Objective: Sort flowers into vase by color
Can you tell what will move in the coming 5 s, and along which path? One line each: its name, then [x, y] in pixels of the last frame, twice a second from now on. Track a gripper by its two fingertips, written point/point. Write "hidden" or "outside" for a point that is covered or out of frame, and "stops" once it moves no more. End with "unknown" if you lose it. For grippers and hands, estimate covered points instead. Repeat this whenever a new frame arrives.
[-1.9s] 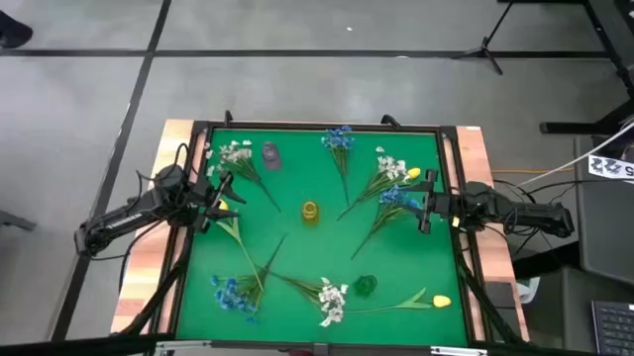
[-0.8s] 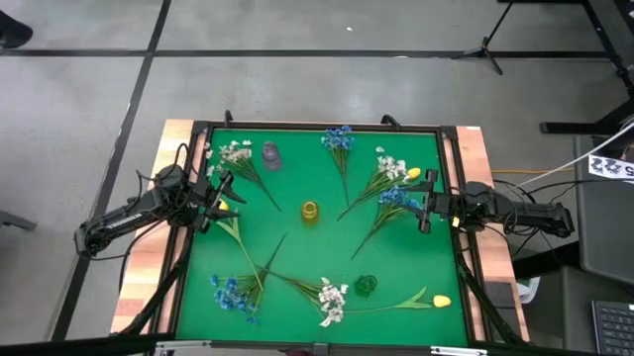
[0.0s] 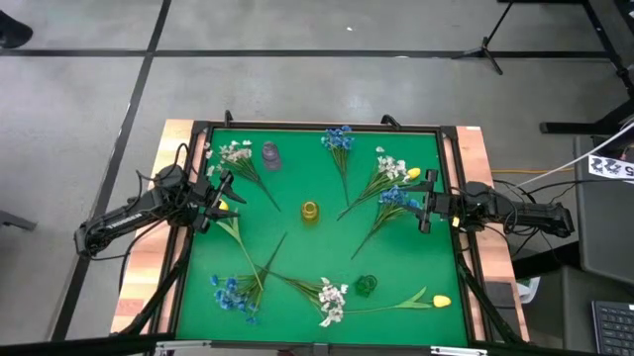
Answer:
robot's left gripper: [246, 204]/[241, 215] [246, 204]/[241, 215] [246, 204]/[241, 215] [243, 195]/[237, 206] [245, 172]/[243, 179] [254, 185]/[252, 191] [259, 216]/[263, 224] [266, 230]/[274, 231] [254, 239]/[264, 238] [236, 241]/[243, 239] [234, 240]/[241, 238]

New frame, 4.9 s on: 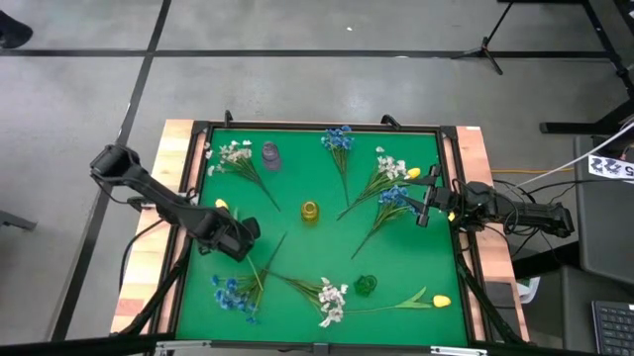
yellow tulip: [239, 240] [238, 239] [238, 236] [247, 223] [258, 182] [276, 156] [296, 160] [308, 166] stops
robot's left gripper: [235, 240]/[242, 238] [233, 239]/[240, 237] [241, 236]/[242, 236] [251, 229]/[251, 229] [268, 184]/[268, 184] [284, 164]/[284, 164] [312, 165]/[312, 166] [316, 173]/[316, 174] [322, 176]/[323, 176] stops

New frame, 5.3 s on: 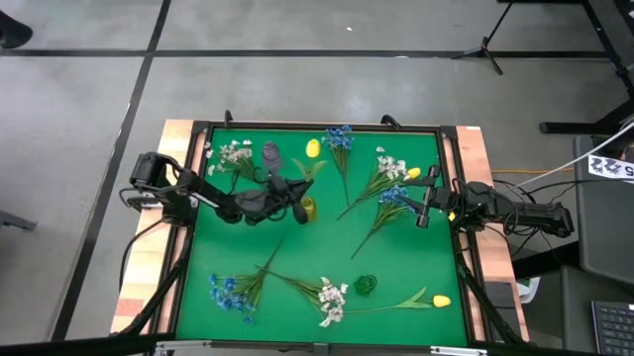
yellow tulip: [309, 170] [307, 180] [308, 183] [307, 186] [313, 182] [318, 179] stops
robot's left gripper: [313, 179]/[313, 180] [311, 186]/[311, 186] [311, 189]/[312, 190] [311, 190]/[312, 192] [308, 187]/[313, 196] [291, 181]/[302, 194] [284, 194]/[293, 208] [284, 217]/[288, 231] [267, 230]/[275, 240] [274, 254]/[276, 268] [282, 262]/[280, 277]

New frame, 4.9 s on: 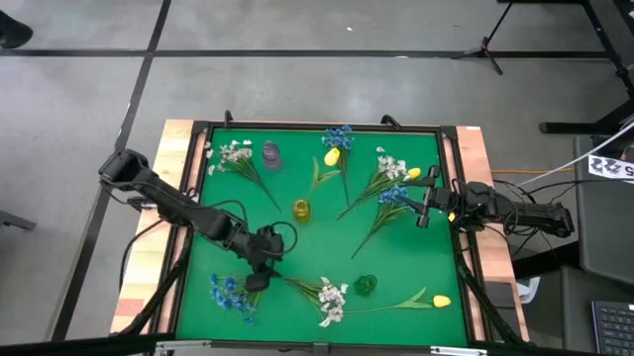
white flower bunch: [315, 295] [315, 295] [315, 295] [318, 287] [320, 279] [323, 271] [323, 260] [323, 248] [336, 244] [353, 241] [369, 238]
robot's left gripper: [282, 261]/[280, 276] [282, 267]/[280, 281] [286, 270]/[283, 284] [292, 274]/[289, 287] [293, 275]/[293, 276] [297, 266]/[297, 267] [308, 234]/[309, 234] [333, 242]/[333, 242] [347, 237]/[347, 238] [367, 248]/[367, 249] [375, 262]/[375, 263]

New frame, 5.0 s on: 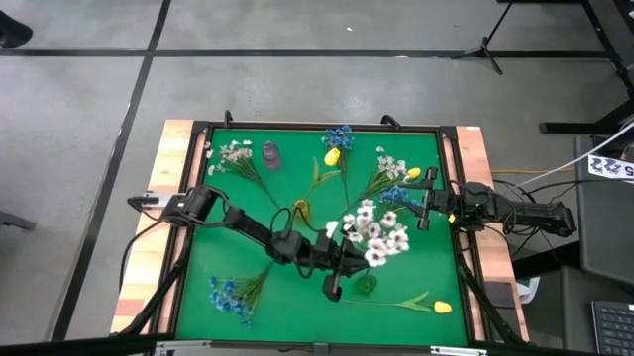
white flower bunch: [369, 238] [375, 246] [375, 252] [377, 255] [372, 248] [374, 254] [367, 258] [361, 258] [362, 253] stops
robot's left gripper: [375, 262]/[375, 263] [381, 265]/[381, 266] [380, 271]/[380, 273] [381, 268]/[381, 269] [374, 261]/[374, 262] [373, 269]/[373, 271] [373, 267]/[373, 273] [372, 263]/[373, 280] [368, 261]/[372, 281] [367, 255]/[372, 276] [354, 255]/[357, 275]

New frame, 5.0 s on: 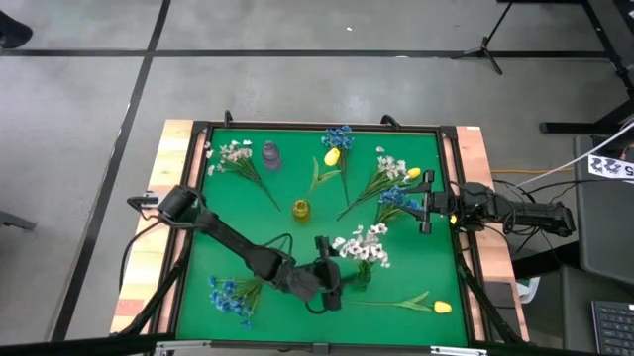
robot's left gripper: [354, 255]/[357, 275] [327, 233]/[333, 251] [323, 196]/[333, 212] [343, 180]/[352, 196] [352, 193]/[360, 208] [353, 211]/[361, 228] [327, 147]/[340, 165] [358, 141]/[368, 160] [359, 160]/[375, 174] [350, 173]/[366, 184] [350, 193]/[364, 206]

